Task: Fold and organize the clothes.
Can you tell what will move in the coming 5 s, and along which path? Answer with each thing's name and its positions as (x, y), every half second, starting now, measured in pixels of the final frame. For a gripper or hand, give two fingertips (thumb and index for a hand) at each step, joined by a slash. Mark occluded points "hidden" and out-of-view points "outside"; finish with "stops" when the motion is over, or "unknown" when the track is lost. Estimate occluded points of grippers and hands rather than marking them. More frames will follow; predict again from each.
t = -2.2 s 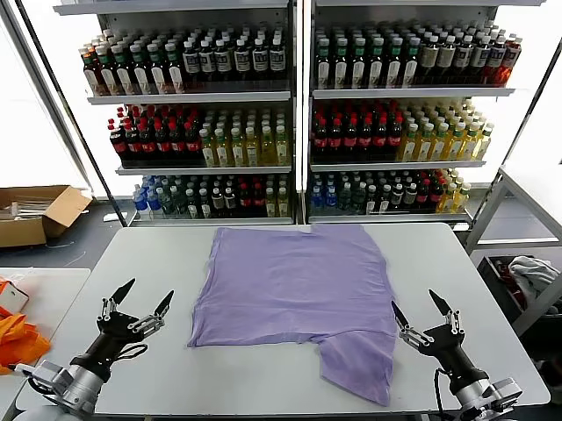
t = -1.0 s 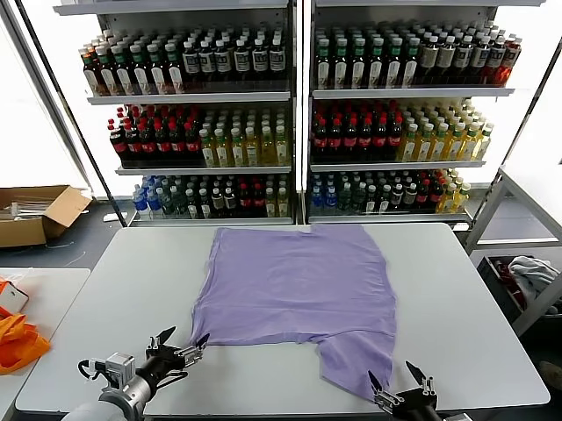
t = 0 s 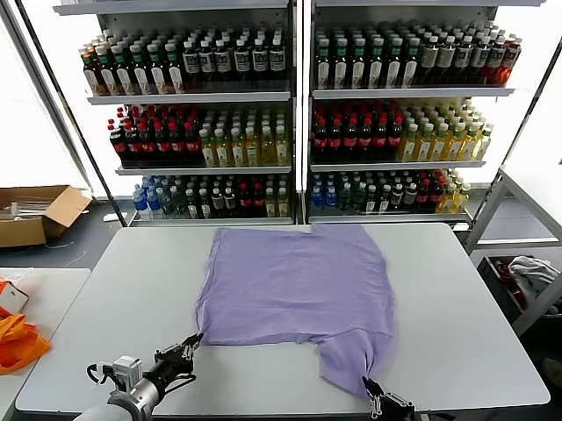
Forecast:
purple T-shirt: (302, 295) (301, 297) (298, 301) (295, 300) (296, 285) (297, 281) (296, 281) (296, 281) (295, 282) (294, 284) (292, 302)
robot's left gripper: (198, 334)/(201, 335) (194, 333)/(195, 333) (186, 342)/(188, 342) (181, 327)/(183, 327) (189, 301)/(190, 301) (195, 277)/(196, 277) (181, 272)/(191, 273) (179, 297)/(207, 299) (191, 303)/(208, 304) (194, 308)/(196, 308) (188, 329)/(190, 330)
robot's right gripper: (364, 378)/(362, 379) (366, 383)/(363, 384) (368, 381)/(365, 382) (374, 322)/(371, 323) (383, 282)/(380, 282) (369, 273)/(367, 274) (392, 274)/(372, 275) (402, 307)/(372, 309) (386, 313)/(376, 314) (381, 319)/(379, 320) (386, 342)/(384, 342)

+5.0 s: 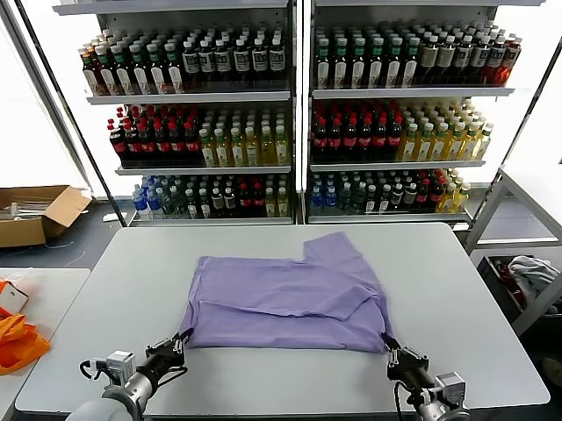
purple T-shirt: (292, 302) (287, 323) (284, 337) (284, 339) (284, 339) (284, 339) (284, 339) (284, 339) (284, 339) (282, 339) (282, 348)
robot's left gripper: (188, 329)/(190, 330) (175, 348)/(177, 348) (164, 366)/(170, 366) (144, 340)/(172, 346) (169, 302)/(197, 313) (180, 281)/(205, 290) (183, 286)/(207, 294) (194, 295)/(203, 299) (198, 288)/(200, 288) (199, 289)/(200, 289) (189, 308)/(191, 309)
robot's right gripper: (386, 342)/(384, 342) (391, 372)/(388, 372) (403, 366)/(388, 370) (414, 304)/(381, 313) (379, 260)/(352, 269) (356, 251)/(331, 259) (344, 262)/(324, 269) (336, 266)/(330, 267) (338, 260)/(336, 261) (350, 274)/(348, 274) (362, 315)/(360, 315)

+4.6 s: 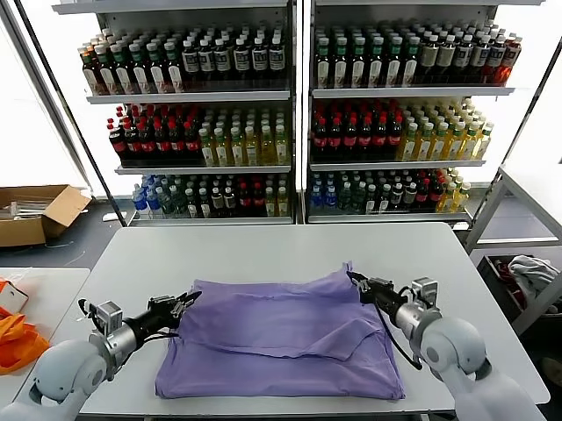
purple T-shirt: (282, 339) (281, 351) (281, 360) (282, 360) (283, 360) (284, 360) (280, 360) (249, 355) (220, 347) (192, 338) (184, 339)
robot's left gripper: (198, 292)/(199, 293) (186, 313)/(187, 314) (171, 329)/(180, 335) (148, 327)/(180, 336) (150, 356)/(188, 353) (164, 365)/(187, 362) (179, 362)/(182, 361) (159, 348)/(161, 347) (76, 308)/(79, 307) (77, 260)/(79, 260) (151, 283)/(153, 283)
robot's right gripper: (352, 279)/(350, 280) (363, 326)/(361, 327) (381, 333)/(368, 336) (418, 299)/(382, 306) (430, 295)/(393, 302) (432, 290)/(395, 296) (432, 288)/(394, 294) (429, 285)/(392, 292) (425, 280)/(388, 287) (430, 279)/(393, 285) (432, 278)/(394, 284)

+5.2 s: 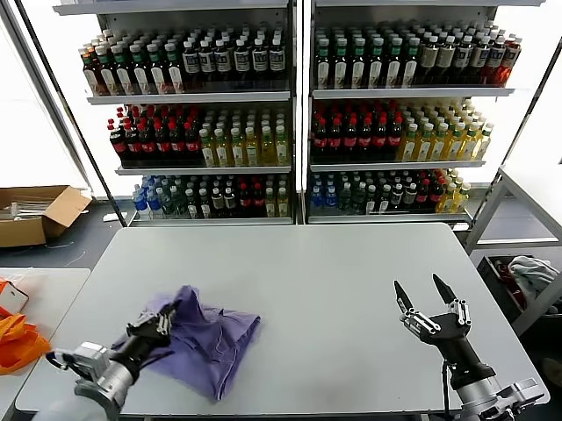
purple T-shirt: (191, 345) (201, 347) (205, 348) (205, 348) (206, 348) (207, 348) (201, 345) (165, 337) (91, 320) (148, 320) (205, 320)
human hand: outside outside outside (557, 276)/(548, 280) (560, 286)/(555, 290) outside outside (549, 288)/(531, 286) (555, 273)/(541, 275) outside outside
robot's left gripper: (173, 299)/(175, 299) (221, 332)/(223, 332) (235, 326)/(253, 330) (161, 308)/(193, 312) (135, 312)/(167, 311) (152, 323)/(175, 322) (172, 327)/(177, 327) (136, 311)/(138, 311) (30, 297)/(33, 296) (109, 287)/(112, 287) (240, 302)/(242, 302)
robot's right gripper: (432, 278)/(394, 284) (426, 279)/(389, 286) (420, 280)/(383, 286) (411, 287)/(374, 294) (410, 292)/(374, 300) (412, 294)/(376, 302) (413, 293)/(376, 301) (410, 290)/(373, 298) (411, 291)/(375, 299) (414, 294)/(377, 302) (419, 299)/(382, 305)

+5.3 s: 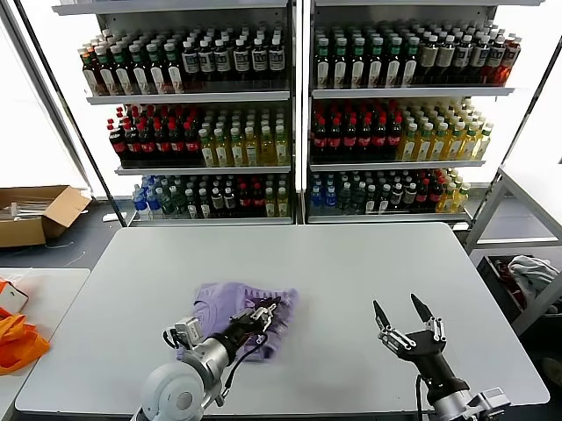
purple T-shirt: (242, 320) (243, 321) (243, 322) (249, 325) (274, 328) (298, 328) stops
robot's left gripper: (269, 301)/(276, 300) (247, 279)/(268, 276) (218, 272)/(242, 268) (212, 270)/(236, 266) (207, 272)/(231, 267) (206, 271)/(230, 266) (208, 271)/(232, 267) (204, 270)/(229, 266) (198, 268)/(223, 265) (174, 265)/(203, 263) (140, 262)/(173, 261)
robot's right gripper: (410, 298)/(374, 303) (362, 309)/(330, 311) (306, 332)/(280, 335) (293, 333)/(286, 335) (329, 325)/(327, 326) (369, 303)/(354, 311) (340, 284)/(309, 297) (295, 304)/(265, 319) (313, 272)/(280, 284) (400, 260)/(363, 265) (457, 281)/(415, 283)

